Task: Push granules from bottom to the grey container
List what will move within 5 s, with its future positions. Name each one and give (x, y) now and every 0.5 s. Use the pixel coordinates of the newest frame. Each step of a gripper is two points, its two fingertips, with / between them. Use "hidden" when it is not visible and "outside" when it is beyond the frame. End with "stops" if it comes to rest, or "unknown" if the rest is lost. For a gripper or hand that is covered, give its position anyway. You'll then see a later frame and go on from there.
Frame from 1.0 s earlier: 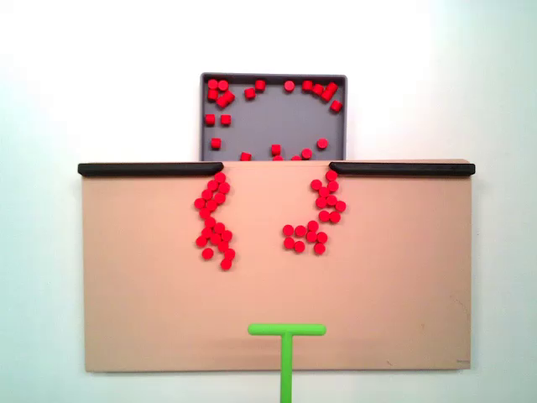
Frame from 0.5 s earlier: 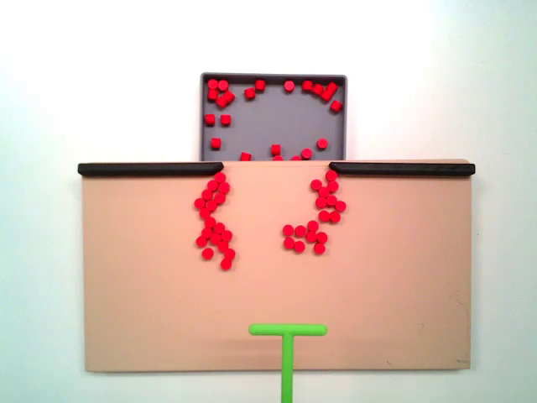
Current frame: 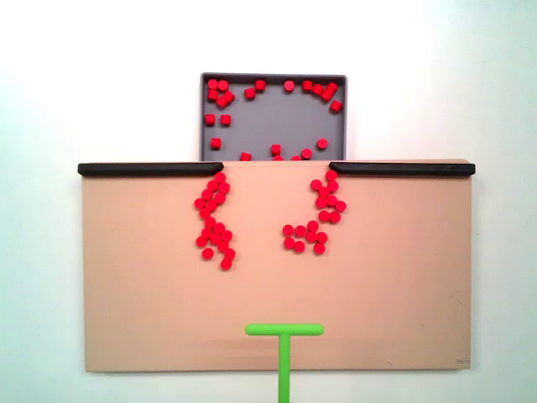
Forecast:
green T-shaped pusher with brown handle: (284, 378) (280, 378) (276, 378) (270, 377) (263, 376) (269, 364) (283, 346) (284, 329) (277, 325) (274, 327) (277, 322)
black robot gripper: outside outside outside outside outside outside (265, 383)/(305, 383) (267, 360)/(303, 361) (259, 353)/(294, 355) (258, 356)/(291, 358) (260, 350)/(294, 352)

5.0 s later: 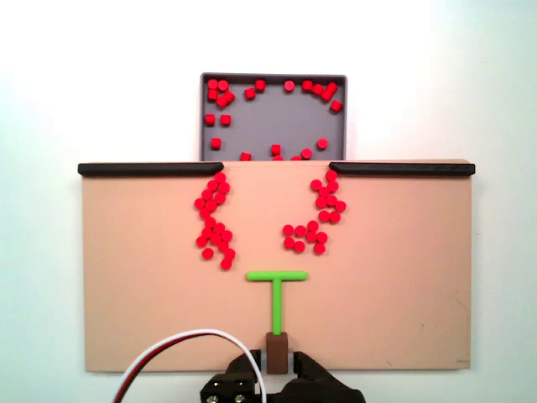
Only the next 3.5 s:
green T-shaped pusher with brown handle: (277, 322) (276, 314) (276, 285) (282, 222) (290, 180) (292, 209) (280, 301) (273, 356)
red cylindrical granule: (289, 230) (289, 230) (288, 218) (282, 162) (277, 105) stops
red cylindrical granule: (300, 231) (300, 231) (301, 218) (312, 194) (315, 189) stops
red cylindrical granule: (289, 243) (289, 243) (289, 229) (292, 162) (285, 112) stops
red cylindrical granule: (299, 247) (299, 247) (301, 228) (303, 162) (334, 114) stops
red cylindrical granule: (276, 149) (276, 149) (276, 149) (274, 148) (247, 144) hidden hidden (215, 159)
black robot gripper: (260, 350)/(294, 352) (261, 343)/(294, 343) (261, 313)/(295, 314) (266, 250)/(300, 251) (272, 205)/(307, 206) (279, 195)/(315, 195) outside outside

